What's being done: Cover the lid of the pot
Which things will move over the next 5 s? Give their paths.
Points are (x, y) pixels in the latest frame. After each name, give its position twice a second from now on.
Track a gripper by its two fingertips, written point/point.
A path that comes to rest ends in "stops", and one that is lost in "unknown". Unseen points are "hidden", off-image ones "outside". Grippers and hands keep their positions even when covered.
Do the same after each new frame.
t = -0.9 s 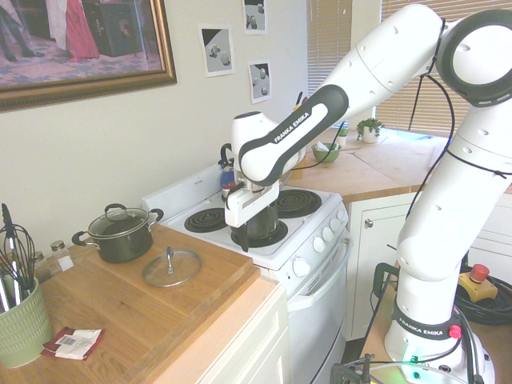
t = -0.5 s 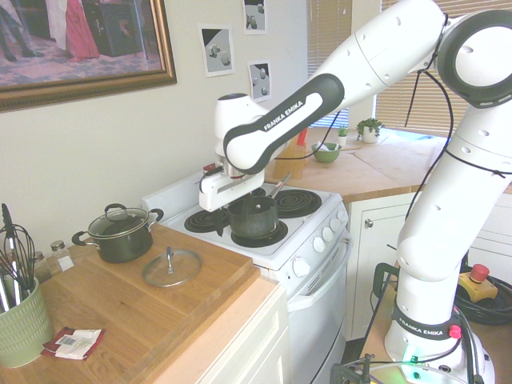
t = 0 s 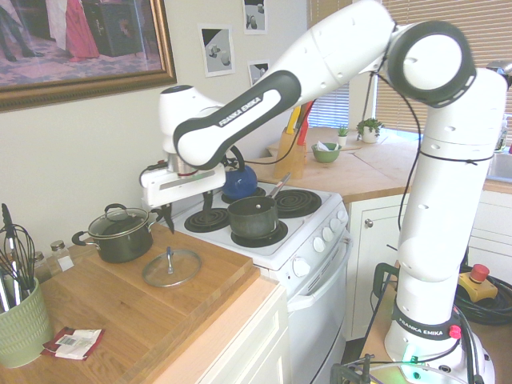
glass lid with metal handle: (171, 267) (171, 267) (171, 267) (171, 267) (171, 267) (171, 266) (171, 264) (176, 237) (204, 204) (240, 198) (255, 200)
robot gripper: (173, 233)/(208, 218) (154, 249)/(189, 239) (154, 260)/(189, 249) (158, 267)/(186, 257) (164, 264)/(180, 258) (168, 258)/(175, 256) (168, 255)/(172, 253) (172, 229)/(177, 228) (199, 195)/(204, 195) (235, 189)/(240, 189) (251, 191)/(255, 191)

